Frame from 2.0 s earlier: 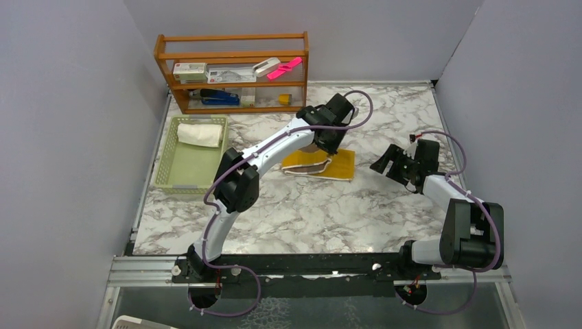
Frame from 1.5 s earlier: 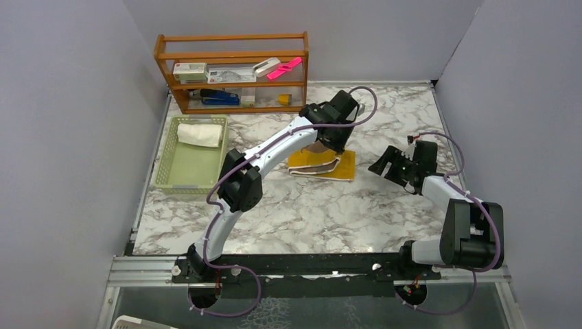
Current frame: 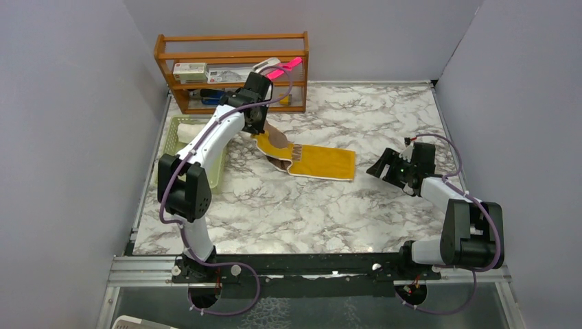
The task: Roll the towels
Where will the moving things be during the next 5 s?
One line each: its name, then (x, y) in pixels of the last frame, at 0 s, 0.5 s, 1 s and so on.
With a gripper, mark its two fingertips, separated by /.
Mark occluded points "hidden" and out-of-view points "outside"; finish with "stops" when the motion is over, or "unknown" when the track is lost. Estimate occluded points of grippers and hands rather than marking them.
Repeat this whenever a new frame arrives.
yellow and brown towel: (307, 157) (296, 157) (295, 158) (304, 161) (309, 163) (311, 163) (313, 162) (314, 161) (315, 162) (317, 161) (321, 156)
robot's left gripper: (254, 133)/(254, 133) (230, 131)/(230, 131) (251, 137)/(251, 137) (296, 151)/(296, 152) (315, 154)/(316, 154) (322, 162)/(323, 162) (324, 155)/(338, 160) (283, 121)/(287, 121) (296, 132)/(296, 132) (294, 149)/(294, 149) (281, 155)/(281, 155)
robot's right gripper: (368, 171)/(383, 178) (367, 172)/(382, 179) (366, 172)/(381, 179) (365, 171)/(379, 178) (364, 171)/(379, 178) (364, 171)/(379, 178) (364, 171)/(379, 177) (324, 138)/(340, 136) (314, 150)/(326, 149) (331, 163)/(341, 164) (333, 159)/(345, 160)

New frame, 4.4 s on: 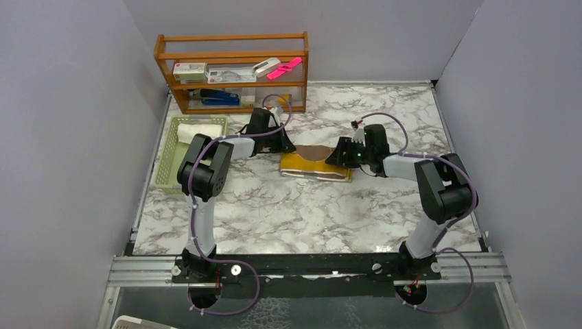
yellow and brown towel: (316, 163) (320, 158) (324, 153) (321, 148) (321, 147) (321, 146) (321, 146) (321, 146) (321, 146) (320, 149) (312, 164)
robot's left gripper: (294, 149)/(294, 149) (285, 149)/(285, 149) (292, 180)/(292, 180) (280, 167)/(282, 166) (264, 162)/(266, 161) (261, 165)/(263, 164) (260, 165)/(262, 164) (259, 167)/(262, 166) (259, 166)/(262, 165) (258, 168)/(261, 167) (264, 175)/(265, 175)
robot's right gripper: (327, 161)/(338, 162) (333, 163)/(344, 164) (329, 137)/(342, 135) (310, 134)/(324, 122) (303, 180)/(311, 159) (289, 155)/(306, 133) (305, 160)/(326, 141) (304, 184)/(315, 166) (301, 179)/(310, 166) (307, 169)/(308, 168) (294, 200)/(295, 199)

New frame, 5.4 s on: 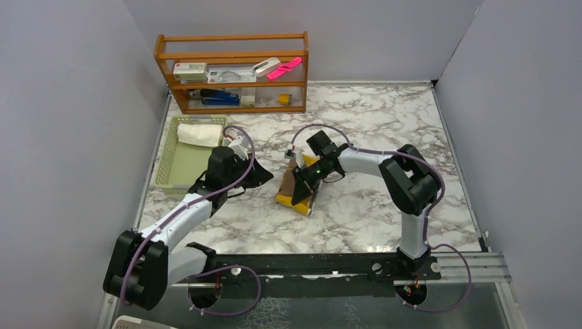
yellow and brown towel: (300, 184) (299, 183) (298, 183) (298, 181) (299, 178) (299, 176) (299, 175) (290, 170) (280, 180) (275, 195) (271, 193)
robot's left gripper: (272, 175)/(273, 175) (287, 196)/(288, 196) (286, 200)/(287, 200) (282, 190)/(282, 190) (283, 188)/(283, 188) (283, 189)/(283, 189) (282, 188)/(282, 188) (278, 186)/(278, 186) (270, 180)/(270, 180) (262, 171)/(263, 171) (257, 192)/(258, 192)
robot's right gripper: (292, 203)/(292, 203) (290, 201)/(291, 201) (290, 202)/(291, 201) (290, 202)/(292, 202) (292, 189)/(306, 171) (290, 200)/(295, 188) (293, 206)/(297, 195) (292, 192)/(296, 184) (286, 196)/(286, 194) (274, 209)/(275, 208) (272, 202)/(273, 202)

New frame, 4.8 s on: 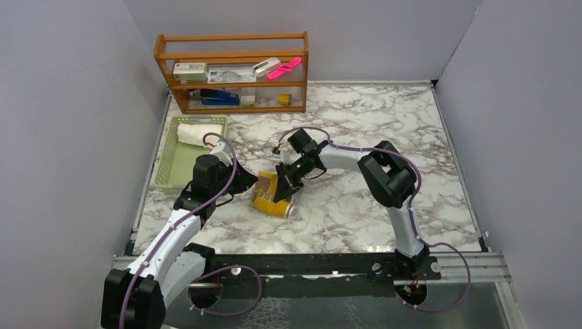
yellow and brown towel: (273, 194) (269, 195) (264, 203) (264, 203) (264, 198) (277, 181) (296, 165) stops
robot's left gripper: (257, 178)/(258, 178) (257, 191)/(258, 191) (253, 186)/(253, 186) (256, 202)/(256, 202) (258, 208)/(258, 208) (262, 190)/(262, 190) (289, 169)/(289, 169) (290, 162)/(290, 162) (287, 164)/(287, 164) (275, 154)/(276, 153) (283, 171)/(284, 171)
robot's right gripper: (275, 202)/(276, 202) (270, 202)/(271, 202) (263, 215)/(263, 215) (263, 218)/(264, 218) (263, 212)/(263, 212) (278, 188)/(279, 188) (294, 177)/(294, 178) stops

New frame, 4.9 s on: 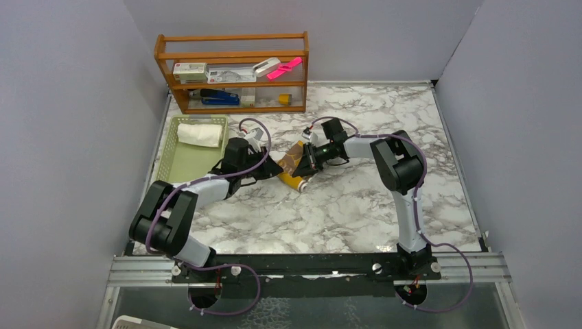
robot's left gripper: (282, 169)/(283, 169) (286, 168)/(286, 168) (288, 165)/(289, 165) (284, 165)/(284, 165) (281, 164)/(281, 164) (281, 164)/(281, 164) (281, 164)/(281, 164) (281, 163)/(281, 163) (268, 151)/(268, 151) (281, 156)/(281, 156) (293, 167)/(293, 167)
robot's right gripper: (294, 177)/(295, 177) (295, 177)/(296, 178) (295, 177)/(296, 178) (295, 176)/(296, 177) (296, 165)/(303, 161) (280, 180)/(289, 169) (291, 182)/(299, 172) (296, 179)/(301, 174) (297, 178)/(298, 177) (300, 182)/(300, 182) (302, 183)/(303, 184)

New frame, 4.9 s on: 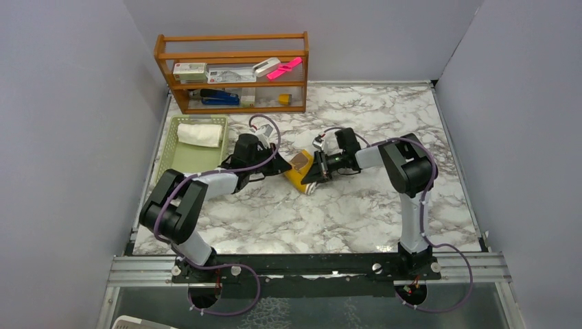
robot's left gripper: (291, 166)/(291, 166) (298, 167)/(298, 167) (298, 165)/(298, 164) (299, 163)/(300, 163) (300, 161)/(300, 161) (284, 154)/(284, 154) (278, 153)/(279, 153) (290, 165)/(290, 165) (296, 163)/(296, 163) (297, 161)/(298, 161) (299, 158)/(300, 158)
robot's right gripper: (302, 183)/(303, 184) (303, 182)/(304, 183) (304, 169)/(311, 163) (298, 183)/(306, 174) (300, 179)/(305, 173) (297, 178)/(301, 175) (294, 180)/(297, 179) (299, 178)/(301, 179) (303, 172)/(307, 172) (296, 176)/(303, 169) (301, 174)/(308, 166)

